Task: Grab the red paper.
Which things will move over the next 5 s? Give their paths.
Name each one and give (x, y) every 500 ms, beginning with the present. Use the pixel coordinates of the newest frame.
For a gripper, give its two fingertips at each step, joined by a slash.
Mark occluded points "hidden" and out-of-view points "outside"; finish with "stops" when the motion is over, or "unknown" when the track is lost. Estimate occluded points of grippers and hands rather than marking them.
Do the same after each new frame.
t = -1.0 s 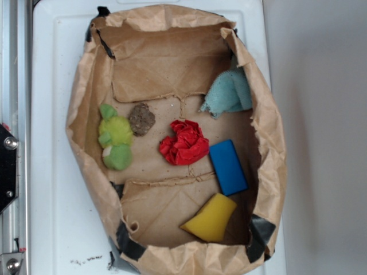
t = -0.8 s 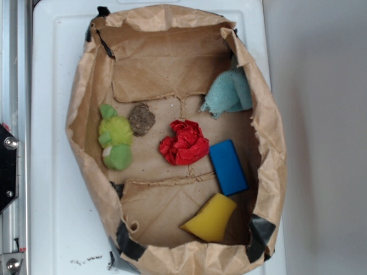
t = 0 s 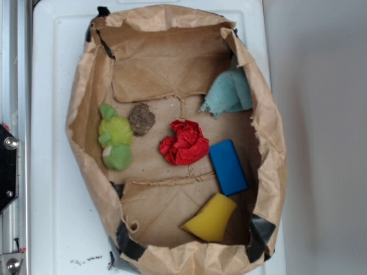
robot's right gripper: outside (53, 116)/(55, 205) (108, 99)/(115, 177) (167, 94)/(172, 161) (181, 106)/(183, 169) (182, 105)/(184, 169) (195, 110)/(196, 168) (203, 114)/(202, 168) (194, 135)/(194, 189) (200, 141)/(202, 193) (205, 140)/(207, 188)

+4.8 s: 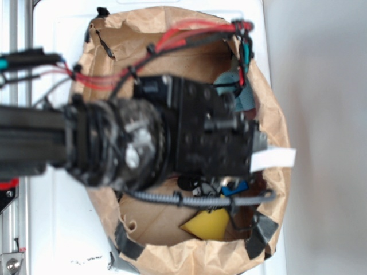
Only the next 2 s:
crumpled red paper: hidden hidden hidden (162, 162) (160, 137)
robot's right gripper: (205, 138)/(208, 188) (203, 147)/(203, 185) (198, 150)/(198, 183) (195, 147)/(195, 185) (203, 112)/(208, 157)

